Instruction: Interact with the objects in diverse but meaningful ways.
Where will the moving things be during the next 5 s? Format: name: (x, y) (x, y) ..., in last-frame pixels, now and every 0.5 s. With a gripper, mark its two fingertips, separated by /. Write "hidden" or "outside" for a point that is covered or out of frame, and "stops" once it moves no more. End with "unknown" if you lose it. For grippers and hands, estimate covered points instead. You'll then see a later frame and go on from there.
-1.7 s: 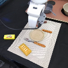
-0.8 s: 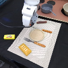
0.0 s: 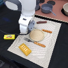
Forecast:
gripper: (28, 30)/(30, 26) (27, 31)/(30, 25) (28, 29)/(32, 23) (28, 28)/(33, 21) (27, 31)/(33, 23) (24, 38)/(31, 30) (21, 46)/(29, 37) (21, 49)/(28, 40) (21, 51)/(28, 43) (21, 52)/(28, 44) (21, 52)/(25, 47)

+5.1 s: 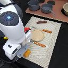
toy bread loaf: (24, 51) (24, 49) (21, 40) (19, 32) (18, 26) (18, 21) (18, 18) (19, 16) (20, 17) (21, 18) (22, 20)
gripper: (21, 52)/(25, 47) (20, 49)/(25, 44) (16, 41)/(21, 35) (14, 32)/(19, 27) (13, 26)/(18, 22) (13, 21)/(18, 17) (13, 18)/(16, 14) (16, 17)/(17, 13) (18, 18)/(18, 14) (20, 19)/(19, 16) (20, 22)/(20, 18)

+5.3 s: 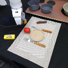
gripper: (21, 23)/(21, 18) (21, 19)/(21, 14) (19, 16)/(20, 11) (13, 21)/(15, 15) (9, 27)/(12, 20) (8, 31)/(11, 23) (6, 35)/(11, 27) (6, 38)/(10, 30) (6, 39)/(10, 31) (6, 40)/(10, 32) (7, 39)/(9, 35)

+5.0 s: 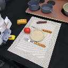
yellow butter box: (9, 37) (12, 36) (15, 34) (18, 34) (22, 37) (25, 42) (28, 46) (29, 48) stops
gripper: (7, 39)/(9, 35) (5, 38)/(7, 34) (9, 34)/(11, 30) (14, 35)/(15, 31) (17, 38)/(19, 34) (22, 43)/(24, 38) (25, 47)/(28, 43) (26, 48)/(28, 45) (25, 50)/(32, 43) (22, 44)/(30, 36) (20, 34)/(27, 27)

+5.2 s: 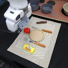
toy bread loaf: hidden (22, 22) (22, 22) (22, 22) (22, 22) (22, 22) (22, 22) (22, 23) (23, 20) (28, 16) (32, 13)
gripper: (19, 31)/(26, 24) (18, 23)/(23, 17) (18, 18)/(21, 13) (20, 17)/(21, 11) (22, 20)/(21, 14) (22, 22)/(21, 16) (22, 24)/(21, 18) (23, 24)/(22, 20) (24, 22)/(22, 19) (28, 16)/(26, 13) (33, 13)/(31, 11)

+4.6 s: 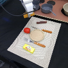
toy bread loaf: (29, 15) (33, 13) (37, 12) (41, 15) (41, 22) (40, 30) (38, 32) (36, 35) stops
gripper: (29, 15)/(28, 12) (34, 13)/(32, 10) (39, 12)/(36, 9) (42, 15)/(40, 12) (43, 22)/(41, 18) (41, 31)/(40, 26) (38, 33)/(38, 29) (37, 36)/(36, 31) (39, 36)/(38, 28) (43, 27)/(41, 19) (45, 21)/(42, 15)

